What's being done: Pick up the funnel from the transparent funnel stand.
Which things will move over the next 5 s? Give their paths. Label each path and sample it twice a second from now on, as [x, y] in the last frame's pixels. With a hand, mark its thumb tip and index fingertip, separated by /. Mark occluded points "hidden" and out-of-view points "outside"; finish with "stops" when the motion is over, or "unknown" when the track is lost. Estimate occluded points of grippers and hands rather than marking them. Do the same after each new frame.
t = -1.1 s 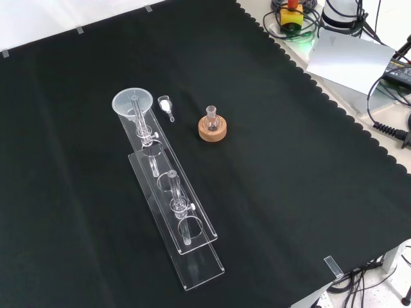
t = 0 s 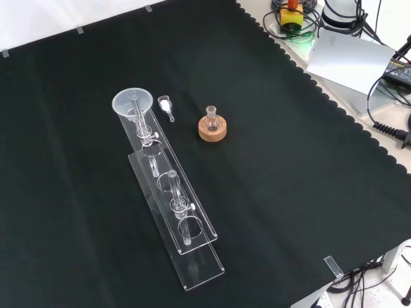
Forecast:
white five-fingered robot hand: outside outside [160, 4]/[113, 0] [151, 26]/[99, 19] [149, 60]/[90, 56] [156, 79]/[94, 80] [162, 91]/[98, 93] [164, 99]/[99, 102] [162, 102]/[96, 105] [160, 105]/[93, 108] [159, 107]/[93, 111]

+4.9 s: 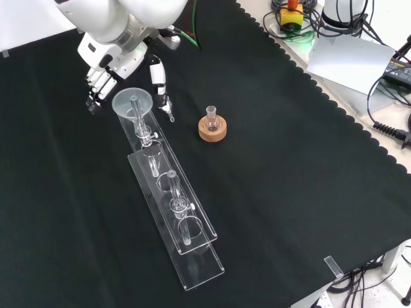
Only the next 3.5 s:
translucent plastic funnel: [133, 106] [132, 106] [132, 106] [132, 106] [132, 106] [132, 106] [131, 97] [130, 77]
white five-fingered robot hand: [159, 108]/[92, 111] [160, 106]/[94, 109] [162, 106]/[96, 110] [160, 109]/[95, 114] [158, 109]/[97, 116] [156, 108]/[101, 117] [155, 101]/[100, 107] [154, 83]/[96, 85]

